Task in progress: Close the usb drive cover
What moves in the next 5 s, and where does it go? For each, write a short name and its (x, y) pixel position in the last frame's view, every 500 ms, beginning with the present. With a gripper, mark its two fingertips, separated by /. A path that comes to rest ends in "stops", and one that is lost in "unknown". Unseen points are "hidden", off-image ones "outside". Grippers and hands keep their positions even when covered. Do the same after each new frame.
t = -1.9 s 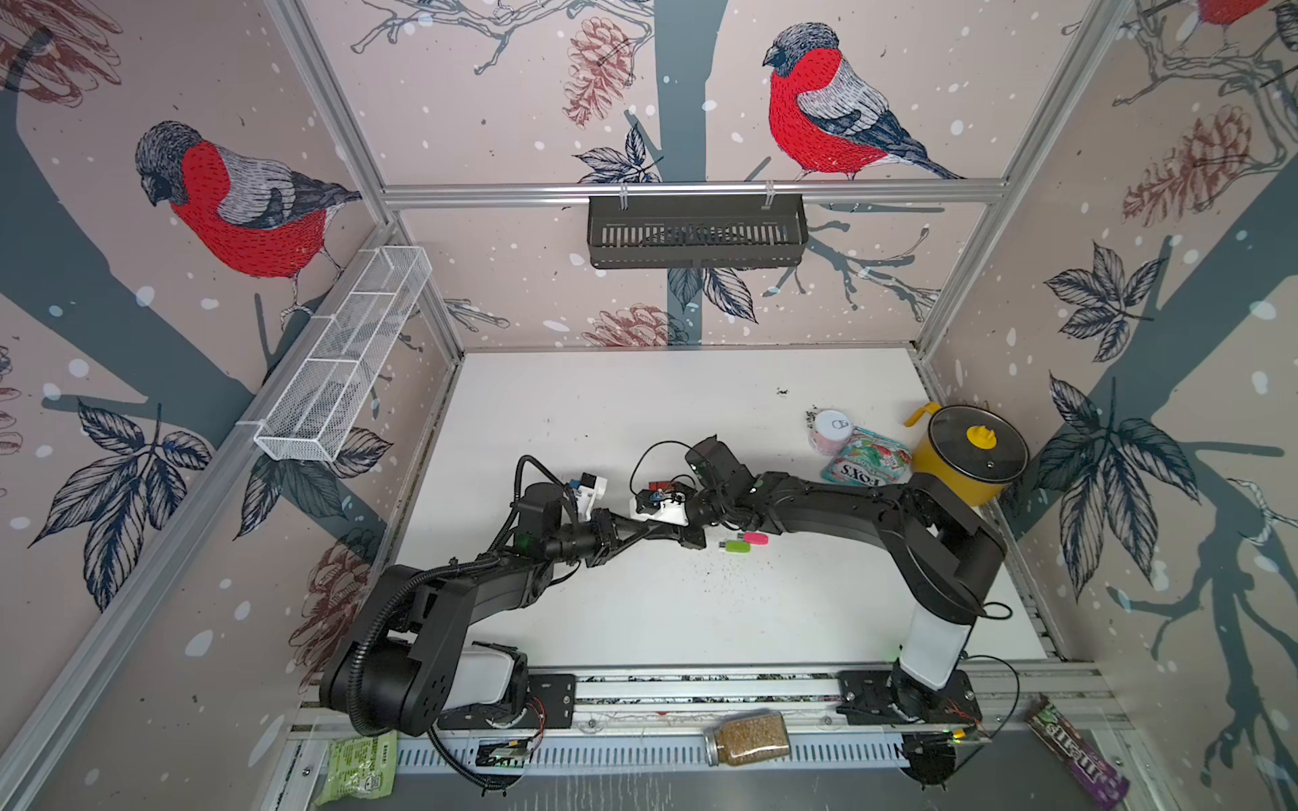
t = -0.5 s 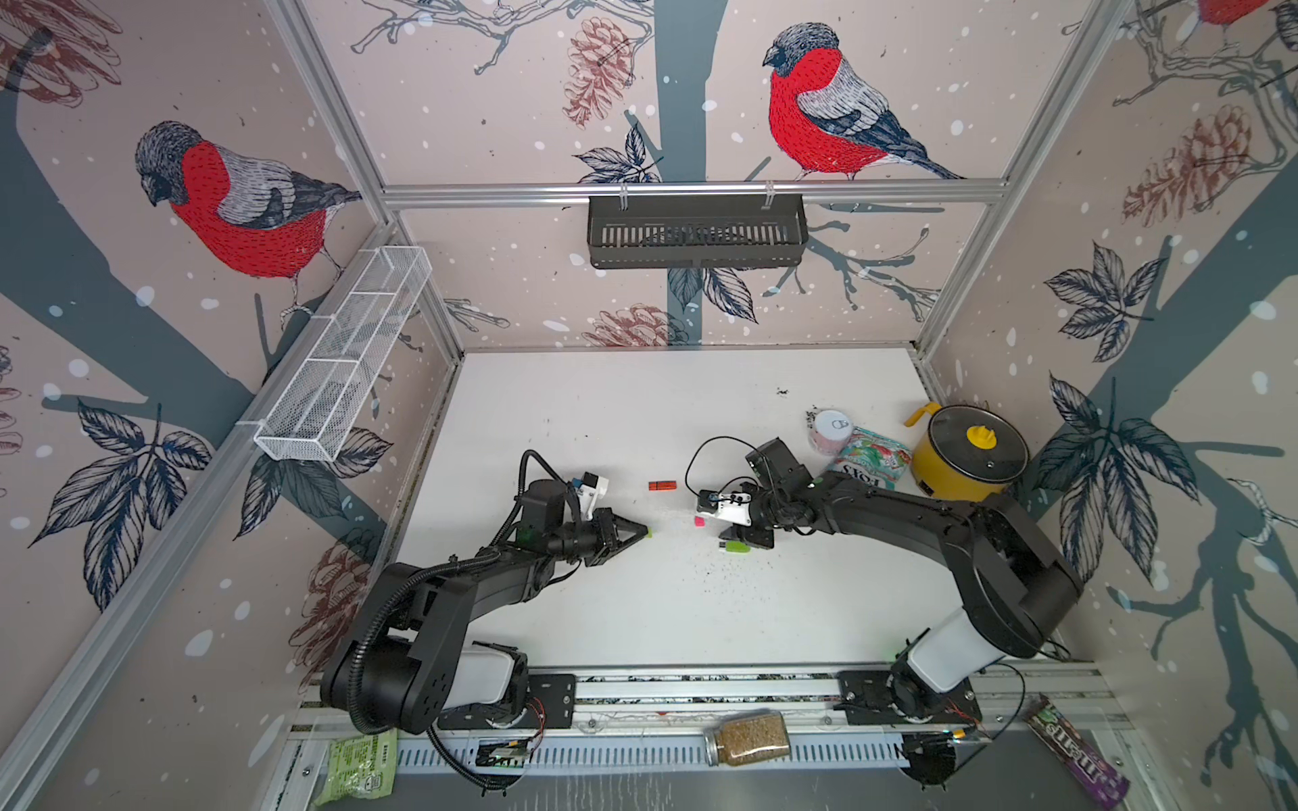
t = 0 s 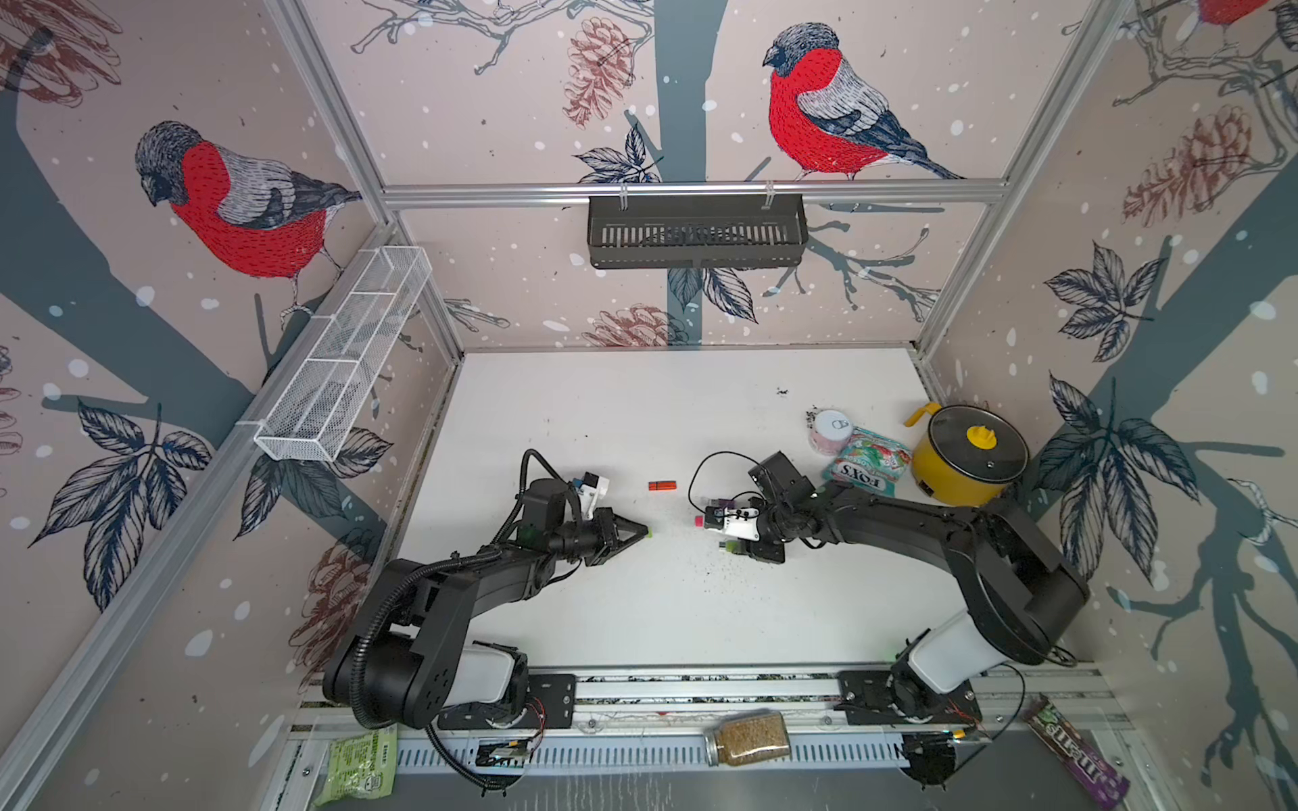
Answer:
green USB drive: (734, 545) (734, 546) (734, 547) (734, 549) (734, 551) (734, 551) (734, 550) (734, 549) (735, 552) (717, 549) (692, 544)
robot's right gripper: (735, 551)/(735, 533) (735, 552)/(736, 536) (733, 558)/(733, 540) (732, 558)/(731, 542) (735, 561)/(734, 544) (734, 561)/(733, 547) (730, 559)/(730, 543) (737, 559)/(737, 544) (737, 558)/(737, 549) (717, 552)/(718, 544) (679, 545)/(680, 537)

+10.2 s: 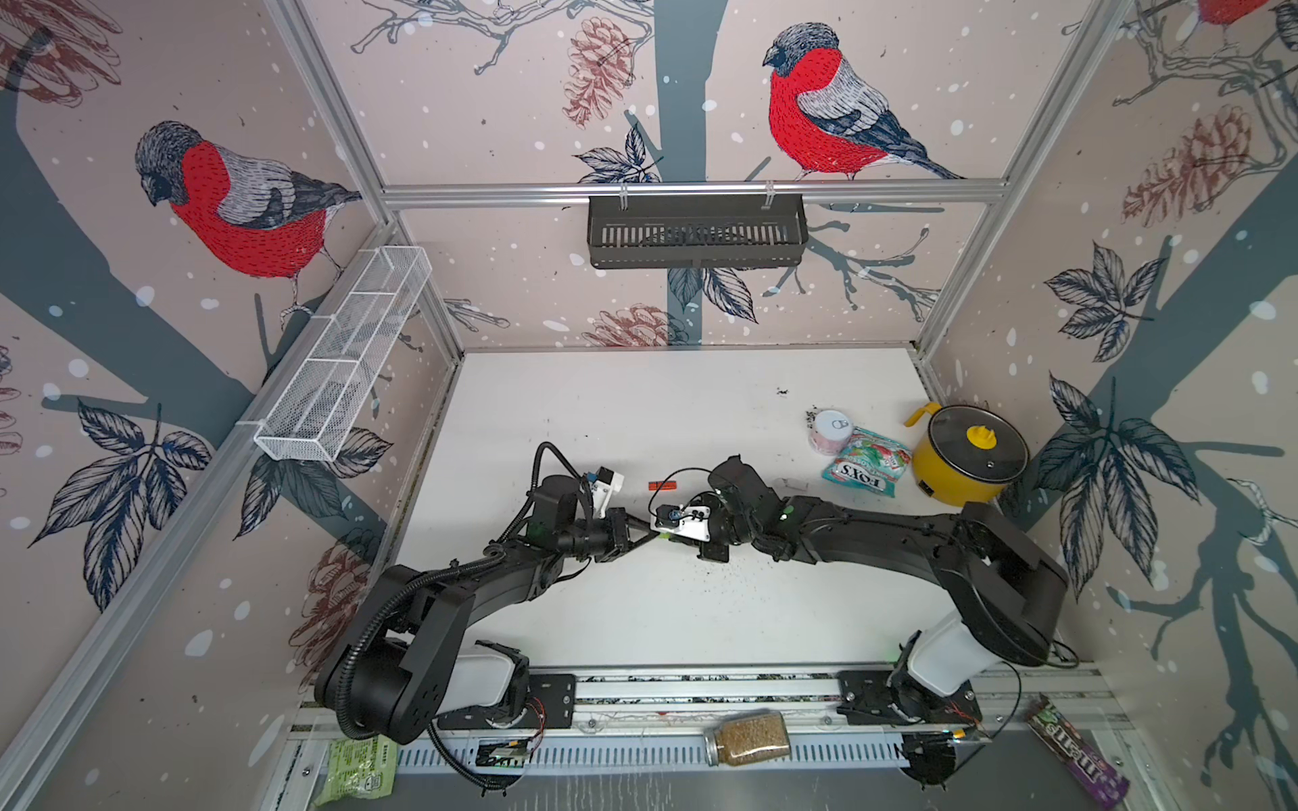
green USB drive: (675, 537) (673, 533) (667, 524) (660, 501) stops
green USB cap: (659, 533) (659, 531) (655, 521) (646, 499) (651, 500) stops
robot's left gripper: (659, 533)/(660, 533) (659, 533)/(660, 532) (655, 526)/(656, 525) (613, 508)/(628, 500) (585, 509)/(602, 498) (587, 515)/(604, 504) (589, 514)/(605, 503) (591, 515)/(607, 504) (599, 507)/(614, 496) (620, 511)/(635, 502) (624, 517)/(637, 507)
robot's right gripper: (668, 537)/(669, 528) (667, 536)/(667, 528) (663, 530)/(663, 522) (657, 502)/(656, 494) (663, 504)/(663, 496) (660, 500)/(660, 488) (668, 506)/(667, 497) (669, 507)/(668, 492) (685, 504)/(686, 486) (711, 539)/(711, 519) (709, 535)/(708, 516)

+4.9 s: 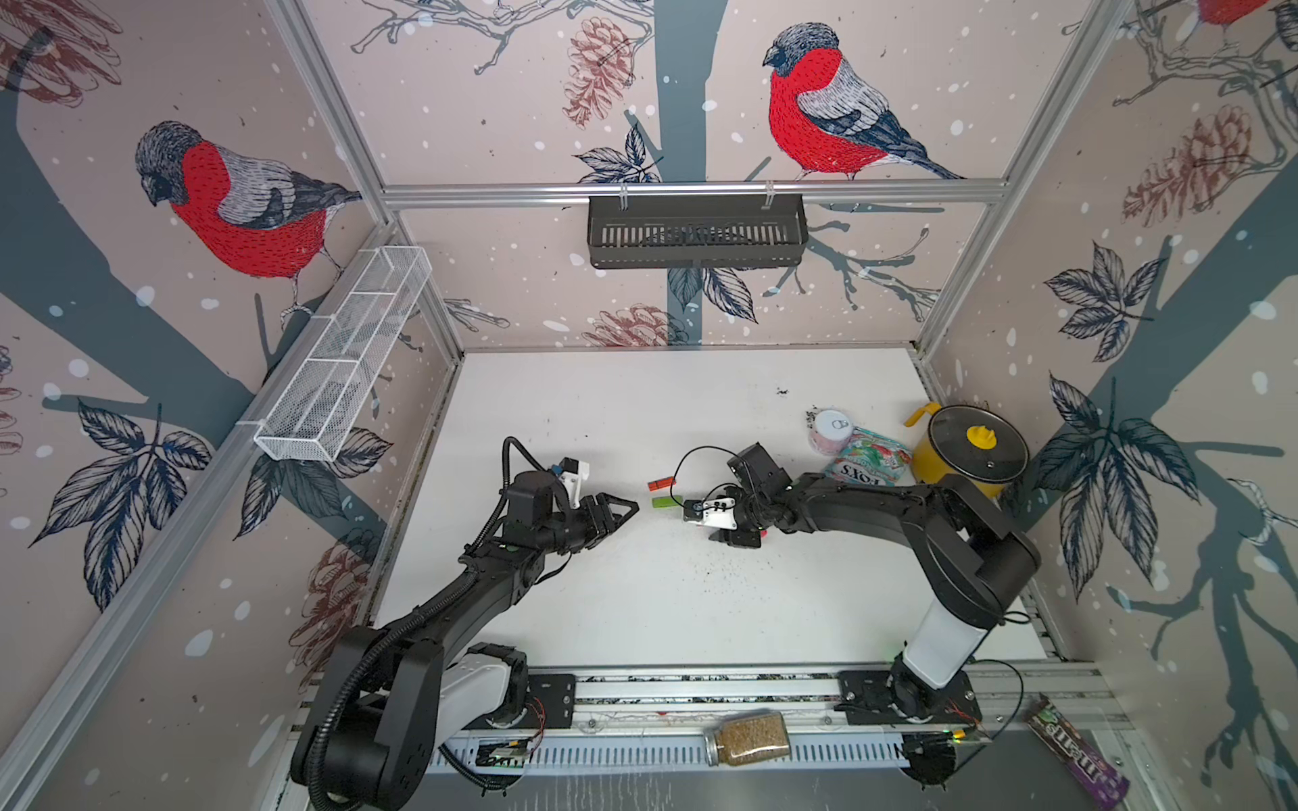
pink USB cap: (700, 521) (700, 521) (700, 521) (700, 521) (700, 521) (700, 521) (700, 526) (687, 529) (677, 529) stops
robot's left gripper: (623, 518)/(637, 507) (628, 520)/(641, 510) (629, 522)/(642, 511) (631, 523)/(643, 512) (632, 522)/(645, 512) (633, 523)/(646, 512) (640, 525)/(652, 515) (656, 531)/(667, 522) (665, 529)/(673, 522) stops
robot's right gripper: (712, 538)/(711, 518) (703, 527)/(703, 511) (700, 526)/(699, 512) (703, 528)/(702, 514) (703, 531)/(703, 521) (704, 532)/(703, 523) (705, 533)/(705, 526) (687, 532)/(686, 524) (678, 536)/(678, 528) stops

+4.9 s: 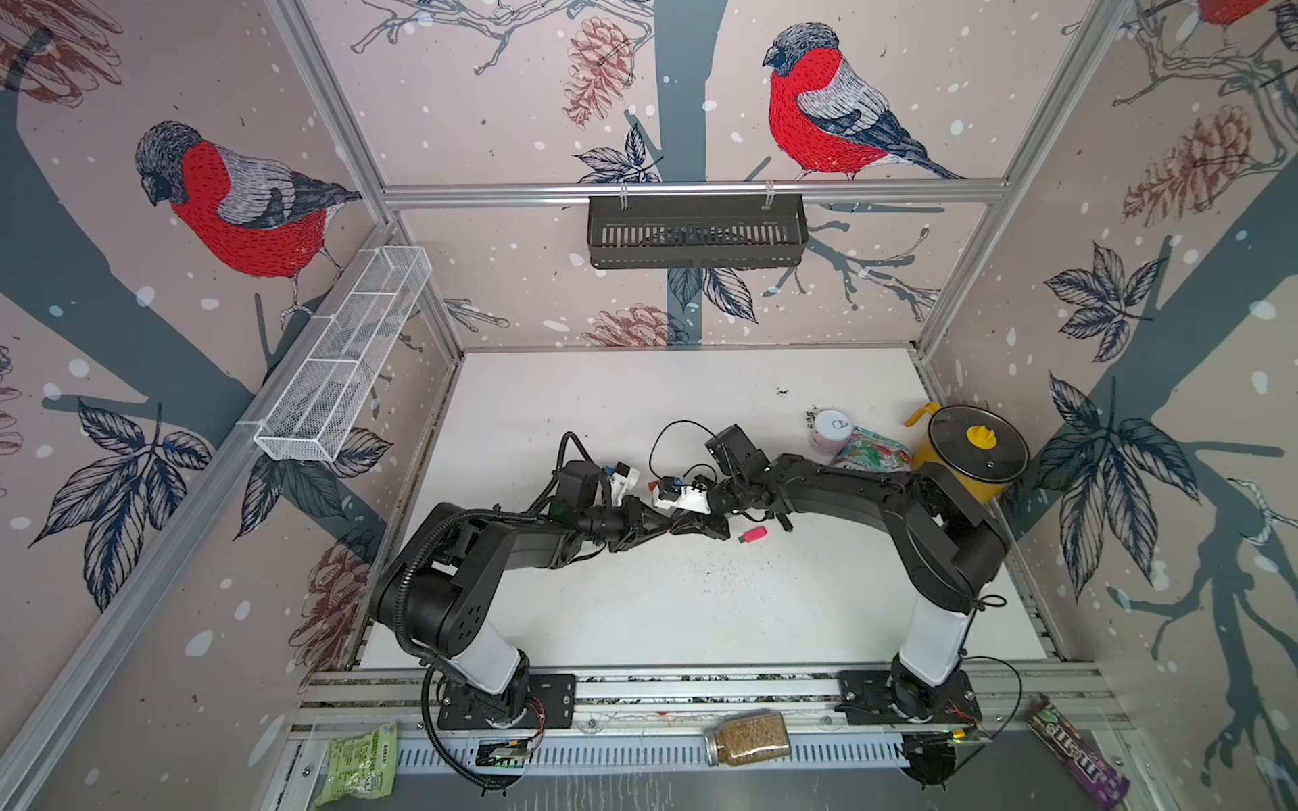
pink USB drive: (752, 535) (752, 535) (752, 535) (752, 535) (752, 535) (750, 535) (750, 535) (745, 534) (722, 530) (701, 528) (693, 530)
robot's right gripper: (671, 531)/(671, 523) (670, 531)/(669, 516) (730, 526)/(730, 506) (752, 535)/(752, 514) (752, 545)/(751, 525) (753, 548)/(754, 529) (754, 544)/(756, 529) (756, 542)/(757, 534) (718, 530)/(718, 521) (697, 531)/(698, 522) (693, 533)/(694, 524)

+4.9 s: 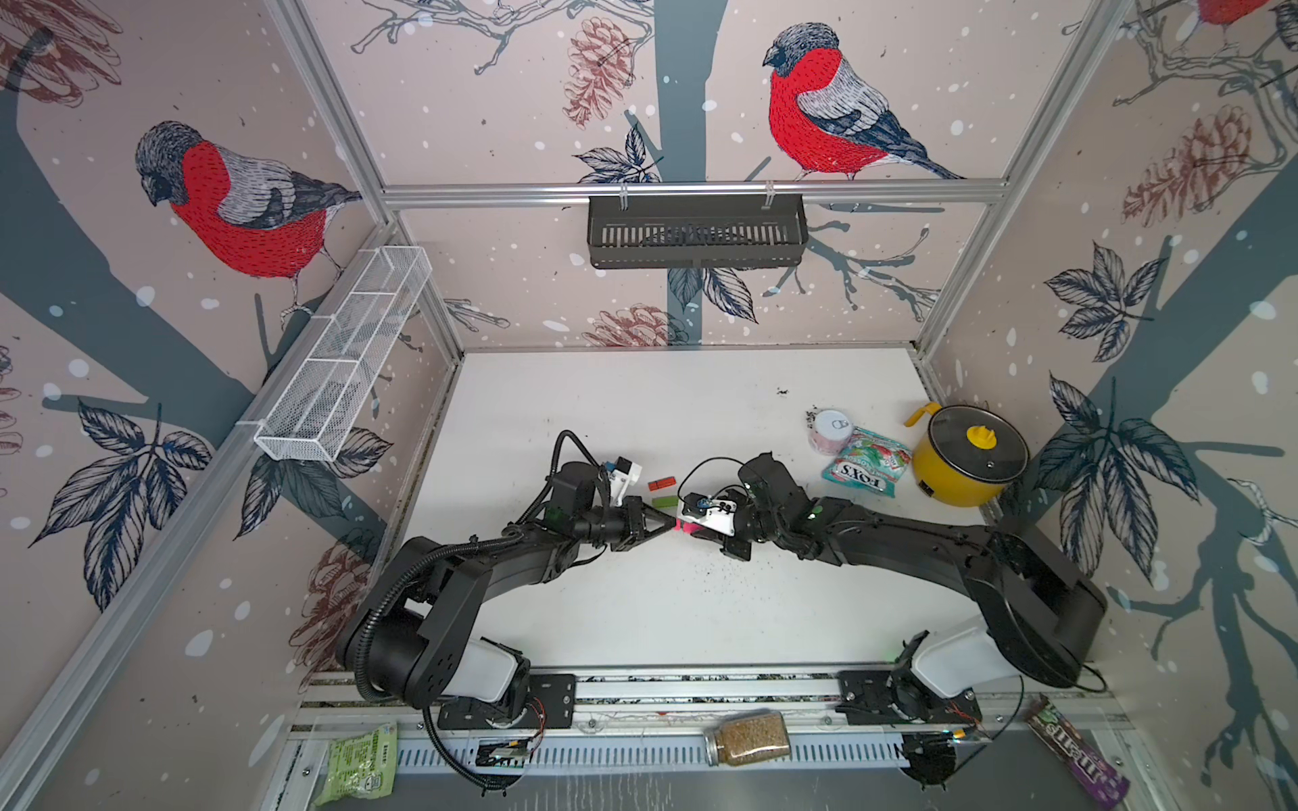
pink USB drive: (694, 529) (688, 533) (686, 528) (685, 522) (684, 517) (677, 517) stops
robot's left gripper: (673, 524)/(675, 523) (673, 527)/(675, 526) (674, 526)/(675, 525) (674, 519)/(675, 519) (671, 515)/(672, 514) (634, 504)/(648, 498) (613, 516)/(630, 509) (613, 520)/(629, 513) stops
robot's right gripper: (693, 533)/(694, 524) (690, 536)/(691, 527) (686, 534)/(688, 525) (681, 525)/(682, 516) (678, 521)/(678, 513) (670, 515)/(669, 506) (670, 523)/(669, 513) (667, 526)/(664, 511) (674, 526)/(671, 509) (708, 490)/(710, 470) (712, 506)/(714, 486)

